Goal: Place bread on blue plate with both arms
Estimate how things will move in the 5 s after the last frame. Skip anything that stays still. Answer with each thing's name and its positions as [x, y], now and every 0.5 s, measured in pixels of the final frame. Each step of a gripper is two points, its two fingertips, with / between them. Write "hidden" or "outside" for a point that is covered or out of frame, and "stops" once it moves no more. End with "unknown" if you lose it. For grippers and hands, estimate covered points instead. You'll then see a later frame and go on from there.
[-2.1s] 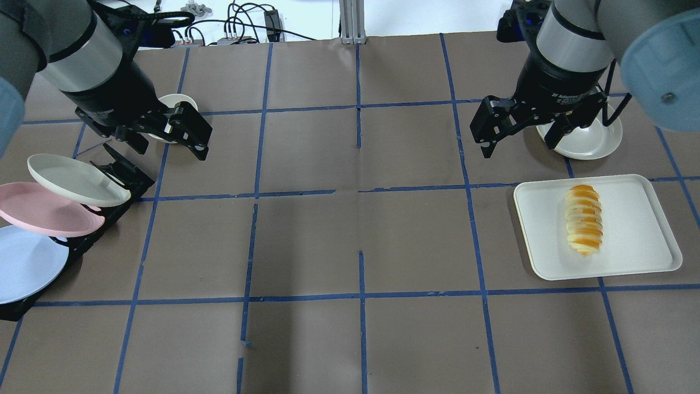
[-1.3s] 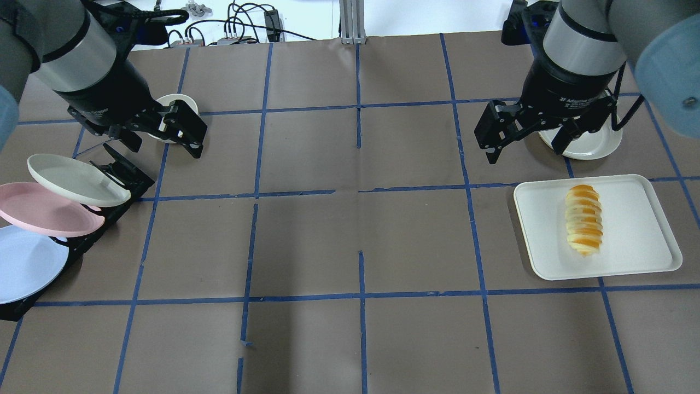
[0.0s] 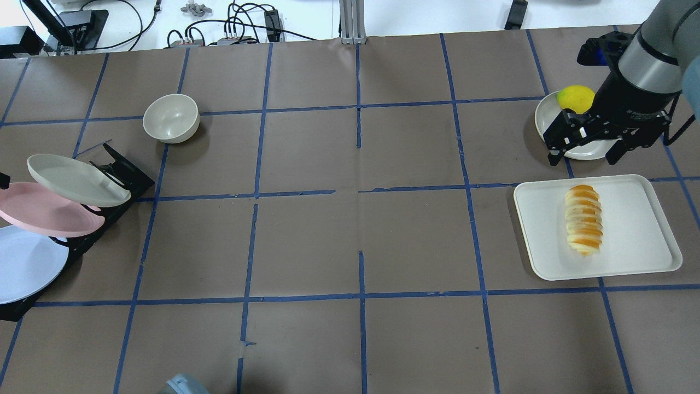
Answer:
bread roll: [584, 220] [584, 220] [584, 220] [584, 221] [583, 222] [583, 223] [583, 224] [583, 225] [582, 226] [585, 221] [585, 191]
blue plate: [14, 265] [14, 265] [14, 265] [14, 265] [14, 265] [14, 265] [14, 263] [14, 260] [4, 257] [0, 257] [0, 249]
robot's left gripper: outside/[5, 184] outside outside outside outside outside outside outside outside outside outside
robot's right gripper: [552, 161]/[605, 160] [539, 177]/[587, 177] [553, 188]/[599, 192] [564, 181]/[608, 185] [552, 207]/[594, 211] [562, 201]/[606, 204] [565, 205]/[609, 208] [560, 215]/[603, 217] [561, 216]/[596, 218] [577, 209]/[585, 210] [581, 174]/[586, 174]

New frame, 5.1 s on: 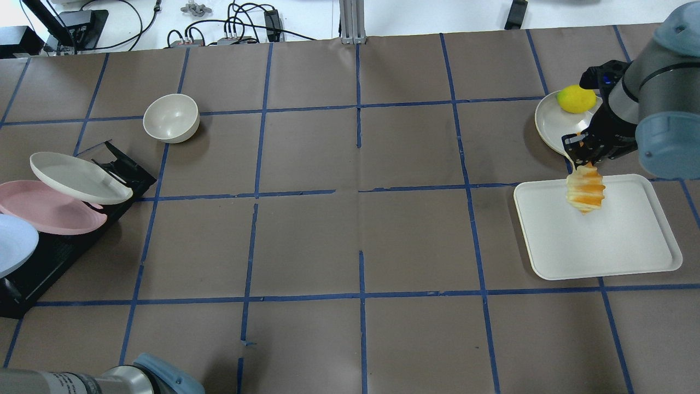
bread roll: [585, 185] [568, 161] [550, 148] [531, 157] [511, 172] [475, 182] [439, 178] [405, 169] [377, 162] [369, 168] [367, 173]
blue plate: [0, 247] [91, 204] [192, 169] [282, 154] [334, 150] [359, 162] [366, 168] stops
robot's left gripper: outside [16, 189]/[19, 186] [165, 169]/[167, 166] [271, 158]/[273, 155] [310, 165]/[312, 161] [301, 195]/[317, 165] [254, 193]/[276, 167] [211, 193]/[239, 171] [155, 167]/[193, 149] [114, 141]/[160, 121] [113, 140]/[166, 119]
robot's right gripper: [578, 167]/[583, 166] [553, 125]/[559, 124] [538, 126]/[545, 125] [514, 136]/[520, 135] [493, 155]/[498, 154] [466, 161]/[471, 159] [426, 163]/[431, 163] [396, 153]/[401, 152] [372, 144]/[376, 143] [363, 151]/[367, 150] [359, 161]/[370, 158]

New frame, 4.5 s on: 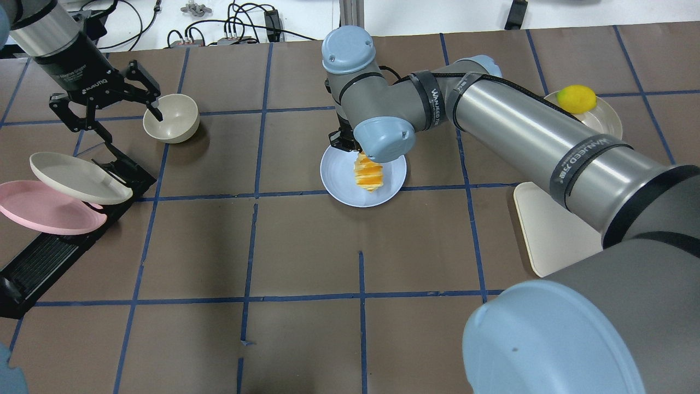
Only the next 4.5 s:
robot's left gripper: [113, 140]/[160, 120] [114, 140]/[167, 119] [136, 141]/[187, 118] [148, 155]/[199, 134] [157, 168]/[207, 147] [160, 168]/[209, 148] [162, 171]/[212, 154] [168, 183]/[217, 167] stops
robot's right gripper: [363, 152]/[367, 151] [359, 161]/[371, 158] [348, 162]/[382, 151] [369, 130]/[408, 120] [436, 103]/[485, 97] [486, 121]/[544, 117] [508, 141]/[569, 140] [504, 133]/[566, 131] stops

